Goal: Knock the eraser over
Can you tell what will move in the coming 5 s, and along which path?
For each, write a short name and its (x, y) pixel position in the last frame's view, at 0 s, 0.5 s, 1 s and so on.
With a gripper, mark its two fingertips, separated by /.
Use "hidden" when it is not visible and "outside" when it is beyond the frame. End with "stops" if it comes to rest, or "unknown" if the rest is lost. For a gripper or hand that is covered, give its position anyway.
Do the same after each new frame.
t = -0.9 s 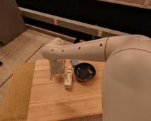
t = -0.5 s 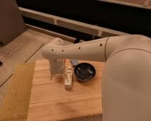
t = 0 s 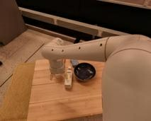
robot's right gripper: (52, 80)/(67, 78) (52, 80)/(67, 78) (52, 80)/(67, 78) (54, 78)/(68, 76) (56, 69)/(70, 66) (57, 65)/(70, 62) (57, 66)/(69, 62) (55, 65)/(66, 60) (55, 63)/(65, 59) (56, 62)/(65, 57) (54, 60)/(64, 55)

